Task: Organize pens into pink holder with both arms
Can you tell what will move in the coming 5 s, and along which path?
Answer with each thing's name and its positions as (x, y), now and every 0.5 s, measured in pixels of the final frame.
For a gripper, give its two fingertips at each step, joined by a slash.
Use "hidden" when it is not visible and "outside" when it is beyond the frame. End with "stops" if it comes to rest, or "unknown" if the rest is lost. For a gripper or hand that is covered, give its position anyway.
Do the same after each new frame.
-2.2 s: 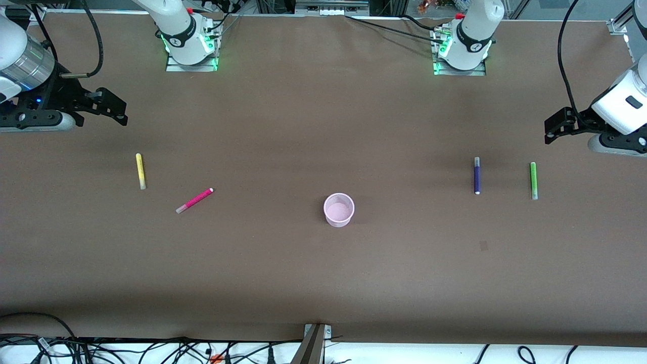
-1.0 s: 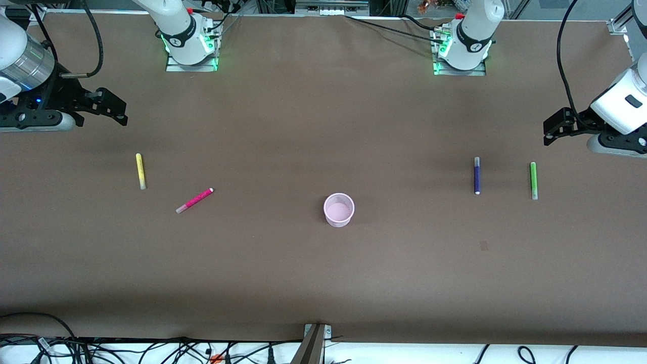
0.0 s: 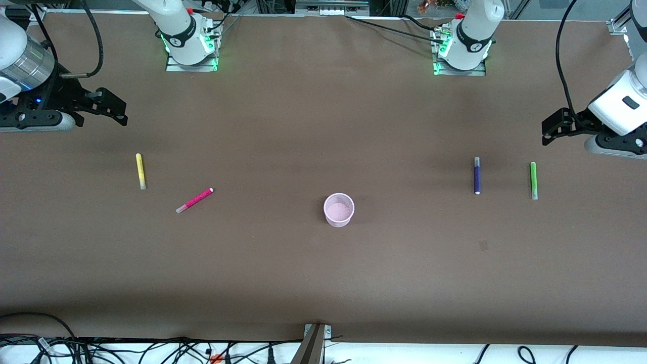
purple pen: (477, 176) (477, 176) (477, 176) (477, 176) (477, 176) (477, 174) (476, 171) (442, 176) (388, 195) (355, 209) (346, 209)
robot's left gripper: (544, 142)/(587, 147) (527, 136)/(565, 142) (492, 161)/(523, 169) (464, 180)/(490, 187) (462, 182)/(481, 187) (469, 185)/(477, 187) (471, 181)/(476, 183) (432, 183)/(437, 186) (380, 200)/(383, 204) (344, 220)/(347, 226) (321, 213)/(323, 219)
robot's right gripper: (84, 123)/(124, 122) (84, 123)/(124, 122) (84, 123)/(123, 122) (83, 123)/(123, 122) (83, 123)/(123, 123) (83, 124)/(123, 123) (85, 124)/(125, 123) (91, 131)/(129, 130) (121, 151)/(155, 152) (160, 169)/(186, 182) (192, 180)/(210, 195)

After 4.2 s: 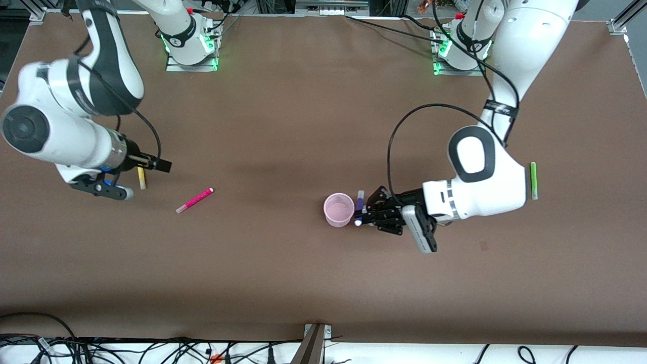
purple pen: (360, 208) (351, 209) (342, 210) (336, 210) stops
pink pen: (195, 200) (195, 200) (195, 200) (200, 198) (211, 194) (223, 190) (264, 175) (312, 161) (347, 175) (347, 184) (347, 194)
robot's left gripper: (356, 214)/(359, 219) (332, 215)/(334, 221) (324, 215)/(326, 221) (324, 200)/(331, 222) (366, 168)/(375, 195) (430, 149)/(452, 172) (517, 152)/(553, 169) (565, 134)/(610, 137) (549, 126)/(591, 128) (540, 127)/(582, 130) (539, 127)/(580, 130)
robot's right gripper: (135, 158)/(166, 166) (178, 179)/(199, 195) (196, 179)/(213, 194) (200, 185)/(214, 197) (207, 191)/(211, 195) (219, 182)/(222, 185) (275, 161)/(278, 165) (327, 155)/(328, 161) (359, 172)/(359, 178) (364, 187)/(364, 193) (362, 196)/(362, 202)

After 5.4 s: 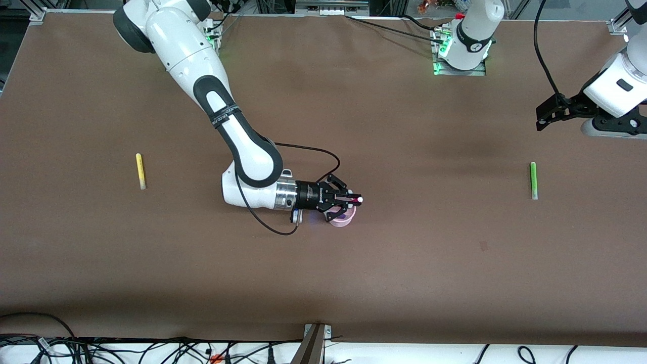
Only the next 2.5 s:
robot's right gripper: (360, 197)/(360, 203) (360, 193)/(360, 208) (350, 191)/(353, 220) (310, 177)/(324, 201) (229, 156)/(250, 173) (137, 125)/(169, 129)

